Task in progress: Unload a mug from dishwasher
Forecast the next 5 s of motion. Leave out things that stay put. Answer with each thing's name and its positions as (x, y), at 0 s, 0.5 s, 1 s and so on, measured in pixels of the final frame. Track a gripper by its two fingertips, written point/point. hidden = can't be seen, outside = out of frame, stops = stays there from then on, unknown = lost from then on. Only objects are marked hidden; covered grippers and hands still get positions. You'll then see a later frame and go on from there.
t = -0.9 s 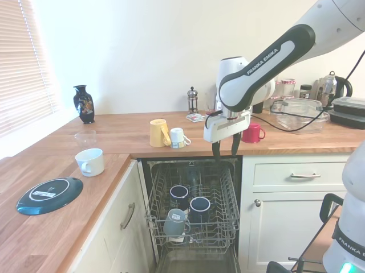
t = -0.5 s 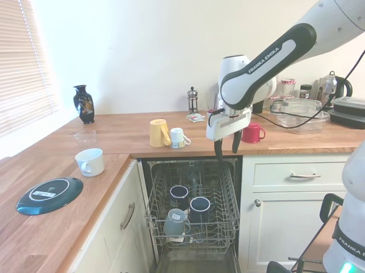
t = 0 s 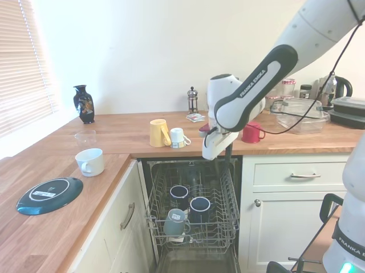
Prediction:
gripper: (240, 164)/(229, 174) (234, 176)/(226, 187) (230, 186)/(226, 199) (230, 193)/(228, 206) (225, 200)/(226, 214) (225, 200)/(228, 214) (223, 203)/(226, 217) (224, 206)/(227, 220) (222, 205)/(224, 213) (223, 207)/(224, 211) (222, 209)/(223, 210)

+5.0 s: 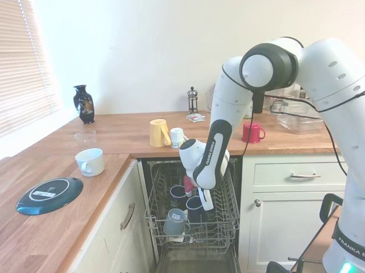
dark blue mug: (198, 210) (192, 195) (186, 180) (181, 166) (184, 152) (192, 135) (195, 133) (199, 136) (201, 136) (203, 135) (205, 135)
gripper: (222, 209)/(223, 210) (219, 203)/(219, 204) (212, 181)/(212, 181) (207, 168)/(207, 168) (209, 154)/(209, 155) (216, 139)/(216, 139) (219, 136)/(218, 137) (224, 138)/(223, 139) (226, 141)/(225, 141) (229, 140)/(229, 140) (231, 139)/(231, 140)

